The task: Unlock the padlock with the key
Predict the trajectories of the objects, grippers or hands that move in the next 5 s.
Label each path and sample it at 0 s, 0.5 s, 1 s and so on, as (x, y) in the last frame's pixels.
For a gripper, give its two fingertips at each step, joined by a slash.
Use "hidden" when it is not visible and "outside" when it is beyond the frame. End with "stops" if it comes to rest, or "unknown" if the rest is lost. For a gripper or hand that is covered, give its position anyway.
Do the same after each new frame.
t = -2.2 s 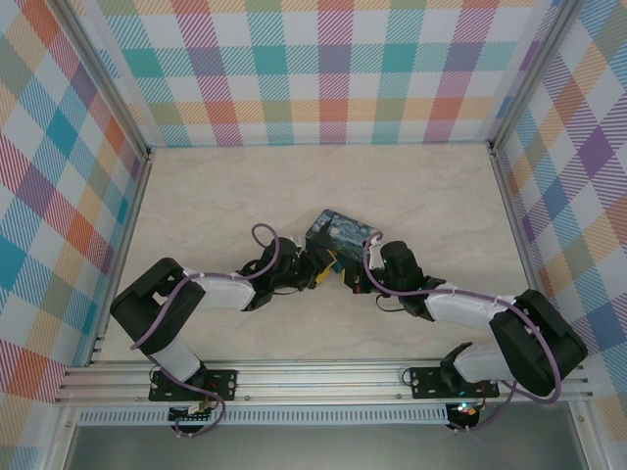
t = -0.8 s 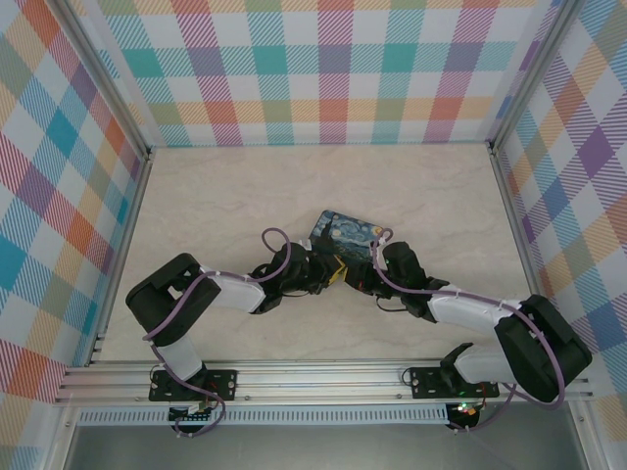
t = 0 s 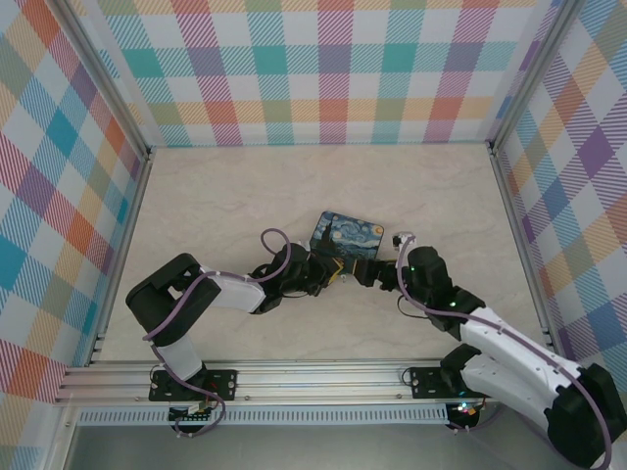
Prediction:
robot's right gripper: (357, 263)/(384, 261) (363, 262)/(393, 248) (353, 275)/(375, 250) (347, 293)/(353, 273) (341, 286)/(345, 272) (340, 281)/(342, 275) (343, 278)/(345, 274) (342, 277)/(343, 276) (344, 276)/(344, 276) (344, 280)/(346, 276) (345, 277)/(368, 259)

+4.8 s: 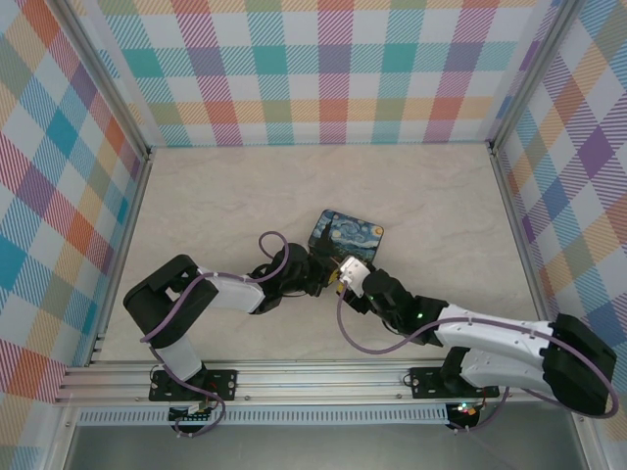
small blue padlock: (338, 271) (338, 272) (337, 274) (336, 274) hidden hidden hidden hidden (358, 269) (362, 269) (364, 267)
robot's left gripper: (338, 268)/(339, 266) (336, 271)/(337, 269) (332, 273)/(333, 271) (334, 273)/(335, 272) (335, 272)/(336, 271) (336, 272)/(337, 271) (333, 275)/(337, 267) (303, 267)/(311, 250) (278, 243)/(291, 225) (291, 238)/(316, 221) (300, 250)/(325, 234)
robot's right gripper: (342, 283)/(356, 268) (355, 269)/(381, 255) (351, 280)/(374, 270) (346, 296)/(357, 283) (339, 288)/(348, 275) (339, 280)/(343, 275) (342, 278)/(343, 278) (348, 275)/(349, 275) (361, 274)/(361, 274) (367, 274)/(367, 274) (369, 272)/(370, 272)

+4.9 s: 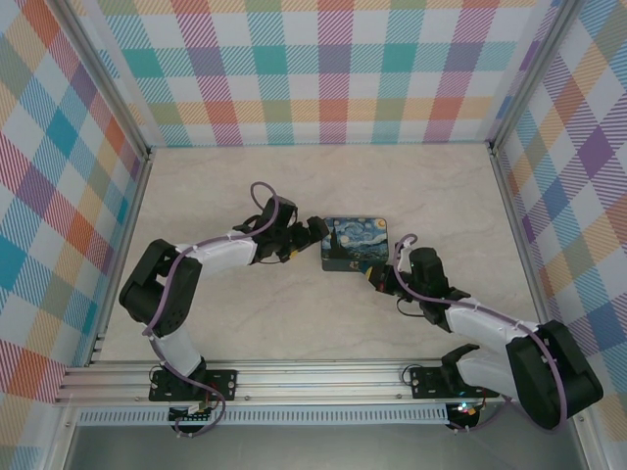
Starry Night tin box: (355, 245) (349, 242) (343, 239) (340, 240) stops
small silver key: hidden hidden (365, 276) (351, 278) (347, 278) (347, 278) (347, 278) (347, 278) (348, 276) (350, 274) (357, 270)
robot's left gripper: (299, 248)/(324, 233) (301, 255)/(325, 240) (296, 265)/(320, 248) (295, 266)/(319, 249) (297, 271)/(321, 253) stops
robot's right gripper: (369, 272)/(369, 273) (370, 270)/(370, 271) (369, 266)/(371, 268) (369, 271)/(377, 277) (362, 268)/(369, 272) (358, 266)/(362, 269) (355, 264)/(358, 266) (355, 263)/(357, 266) (354, 263)/(355, 264) (359, 260)/(359, 260) (364, 255)/(364, 255)

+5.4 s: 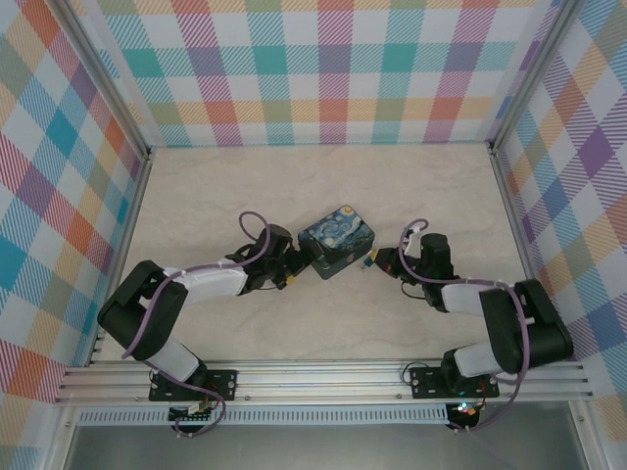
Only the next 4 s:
Starry Night tin box: (336, 242) (325, 236) stops
small blue padlock: (368, 259) (376, 266) (369, 296) (365, 298) (363, 293) stops
small silver key: (363, 267) (372, 277) (367, 307) (364, 310) (362, 304) stops
robot's left gripper: (294, 272)/(316, 253) (275, 260)/(297, 240) (272, 245)/(295, 226) (248, 235)/(273, 216) (230, 244)/(256, 225) (205, 237)/(236, 221) (183, 247)/(220, 240) (186, 252)/(221, 246) (200, 243)/(234, 243)
robot's right gripper: (373, 254)/(373, 255) (379, 258)/(380, 258) (370, 294)/(371, 294) (366, 293)/(367, 294) (361, 286)/(367, 288) (381, 250)/(399, 252) (423, 238)/(456, 244) (420, 240)/(452, 243) (415, 230)/(447, 231)

